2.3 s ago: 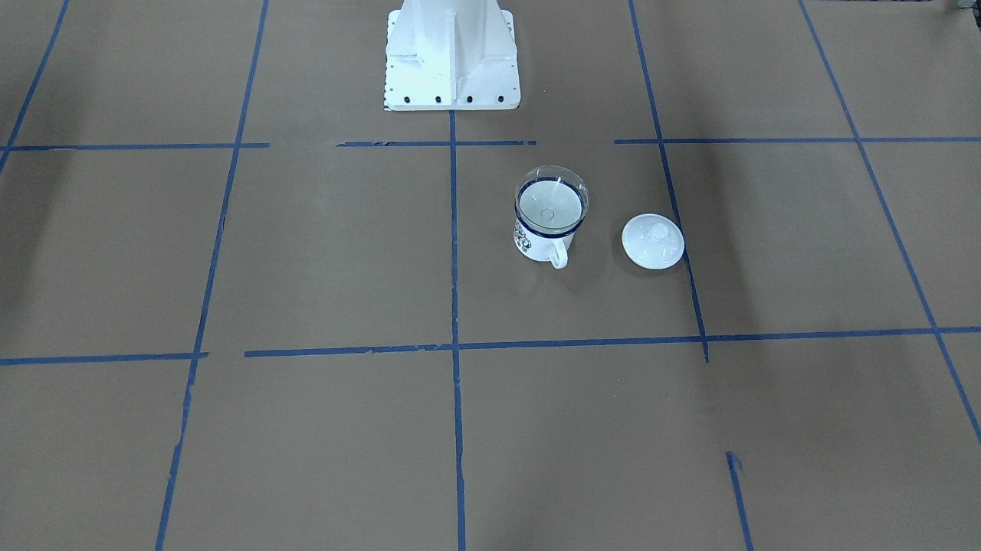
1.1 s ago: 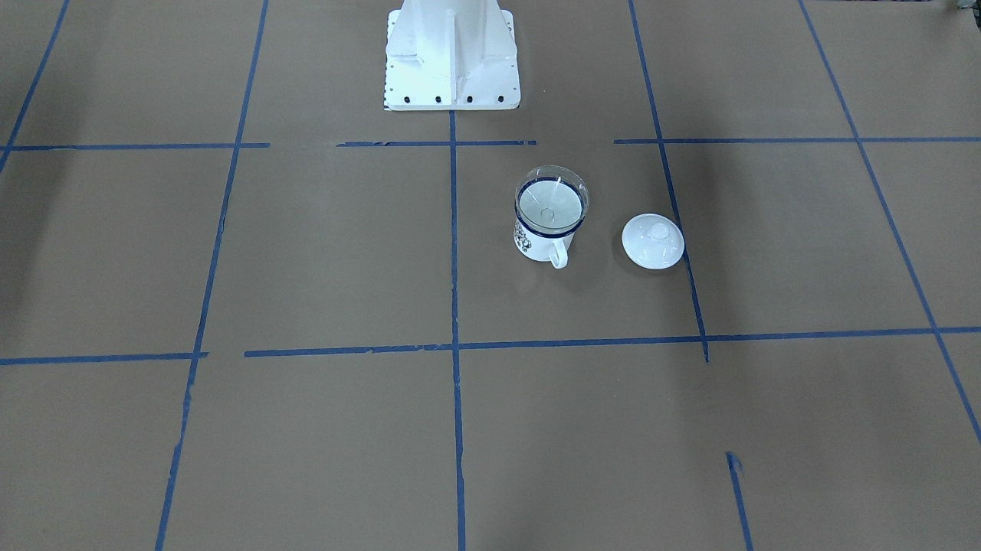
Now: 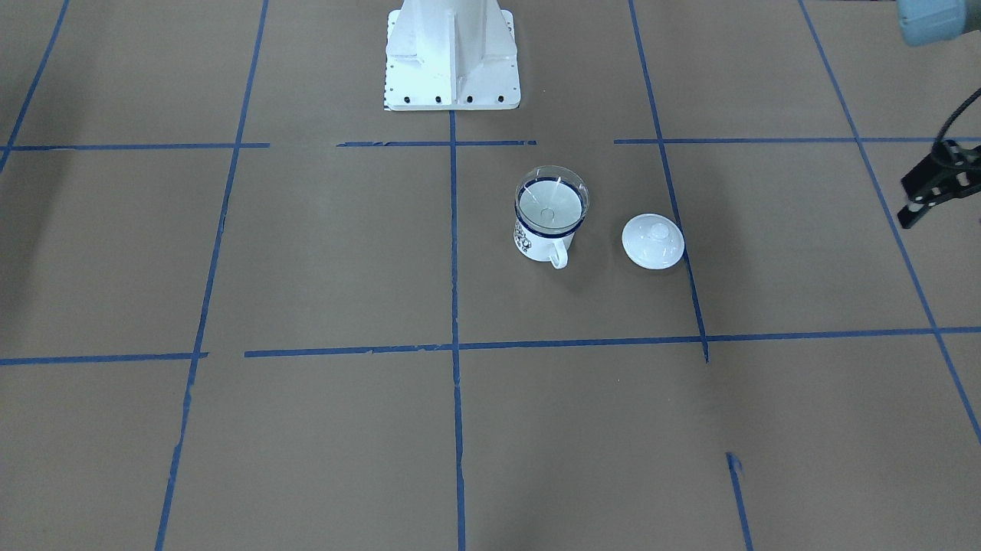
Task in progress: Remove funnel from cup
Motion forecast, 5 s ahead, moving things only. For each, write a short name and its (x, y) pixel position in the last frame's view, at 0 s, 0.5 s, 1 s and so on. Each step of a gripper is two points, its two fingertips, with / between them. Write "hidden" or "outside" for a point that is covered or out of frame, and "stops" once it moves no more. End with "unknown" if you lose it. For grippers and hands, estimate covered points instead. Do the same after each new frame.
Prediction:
clear plastic funnel: (552, 204) (552, 204) (552, 204) (552, 204) (552, 204) (552, 204) (552, 204) (553, 201) (560, 182) (566, 163) (586, 192)
robot's left gripper: (910, 233)/(836, 228) (740, 223)/(673, 223) (632, 198)/(571, 202) (563, 181)/(506, 188) (544, 191)/(492, 198) (534, 192)/(500, 197) (531, 197)/(504, 200) (530, 204)/(506, 207) (520, 198)/(512, 198) (531, 165)/(528, 165) (564, 151)/(562, 151)

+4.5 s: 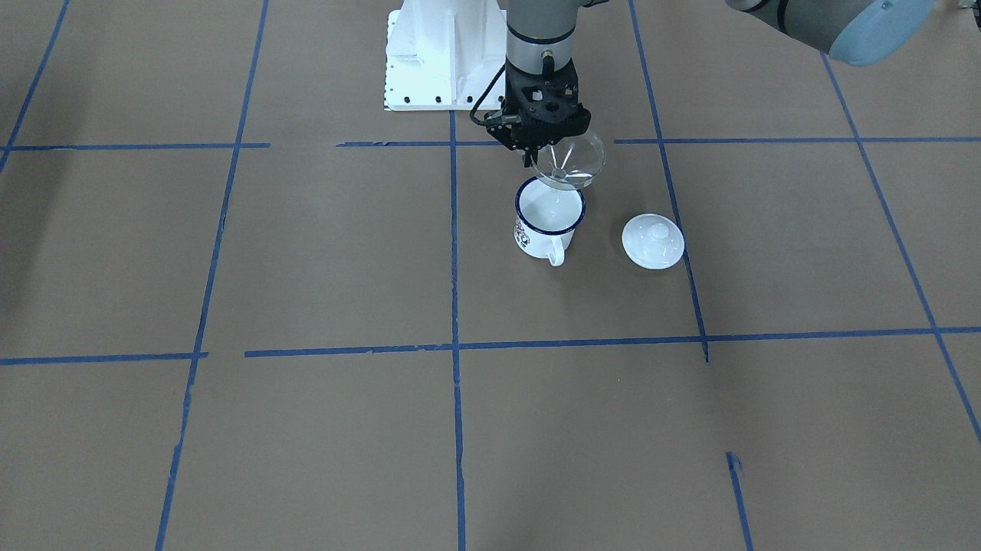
clear plastic funnel: (567, 161) (588, 195) (609, 230) (629, 305) (632, 349) (633, 370) (641, 378) (649, 387) stops
robot's left gripper: (533, 163)/(531, 163) (567, 151)/(564, 151) (574, 222)/(571, 222) (607, 319)/(605, 320) (634, 366)/(633, 367) (625, 372)/(625, 373) (634, 382)/(633, 383) (647, 391)/(647, 392) (650, 392)/(648, 395) (652, 375)/(638, 394) (658, 327)/(631, 341)

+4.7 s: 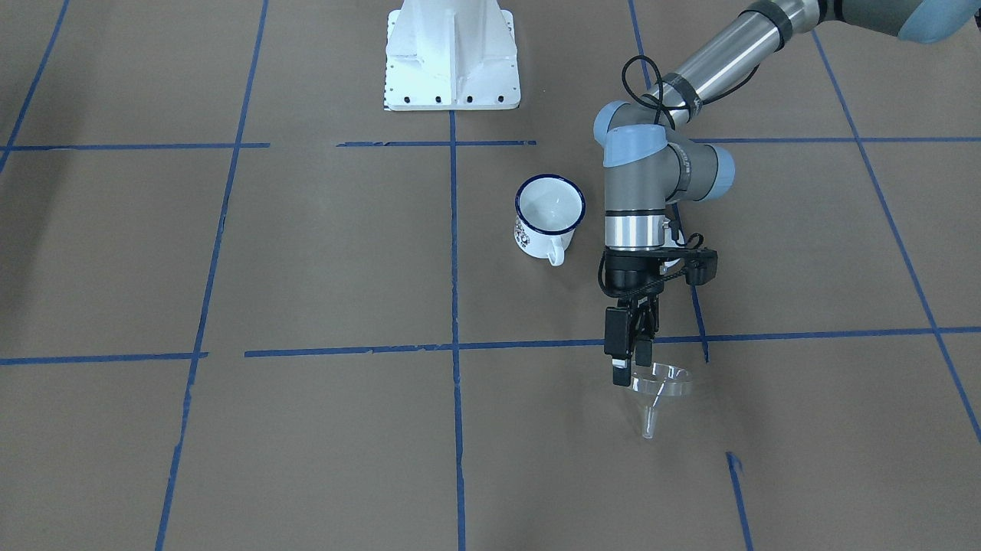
robot's left gripper: (645, 368)/(625, 385) (665, 297)/(634, 311) (663, 250)/(615, 260) (679, 230)/(627, 230) (688, 233)/(637, 234) (684, 239)/(639, 240) (682, 240)/(642, 241) (683, 240)/(646, 241) (677, 234)/(643, 235) stops

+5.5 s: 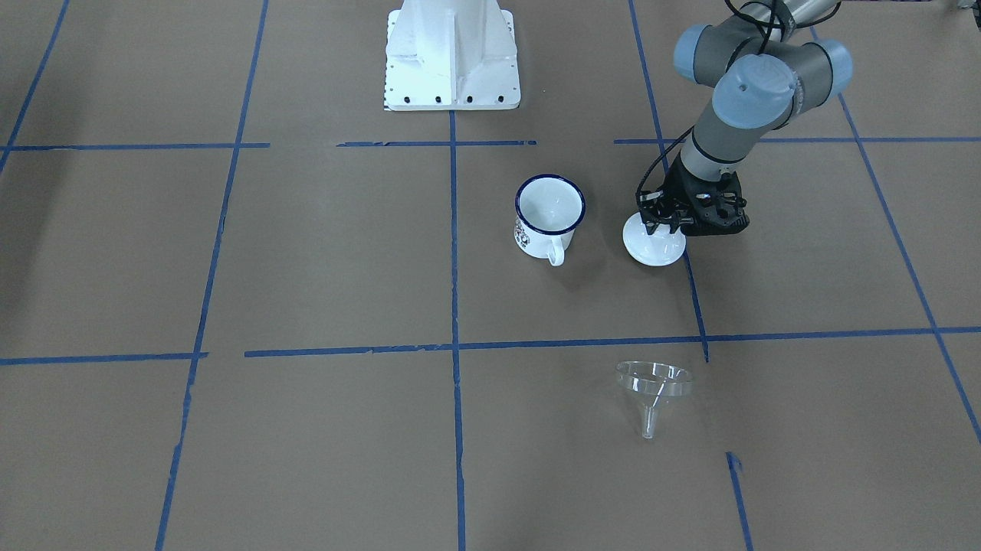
white round lid: (655, 239) (642, 210) (627, 184) (587, 193) (552, 201) stops
robot's left gripper: (668, 230)/(650, 231) (696, 202)/(676, 205) (636, 169)/(616, 175) (574, 183)/(554, 188) (566, 188)/(546, 194) (564, 187)/(545, 192) (563, 185)/(543, 190) (564, 185)/(545, 190) (565, 186)/(545, 192) (577, 182)/(532, 194) (578, 175)/(525, 188)

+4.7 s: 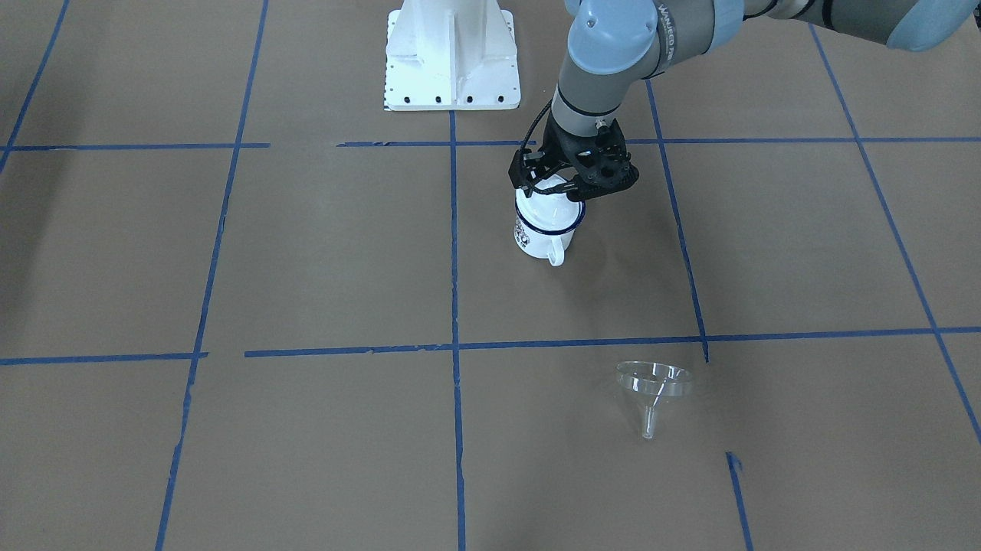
robot's left gripper: (581, 180)/(529, 193) (574, 167)/(520, 178) (550, 176)/(496, 183) (539, 196)/(486, 202) (532, 200)/(479, 206) (527, 205)/(475, 210) (526, 196)/(474, 200) (590, 200)/(533, 203) (760, 247)/(696, 243) outside/(928, 273) outside

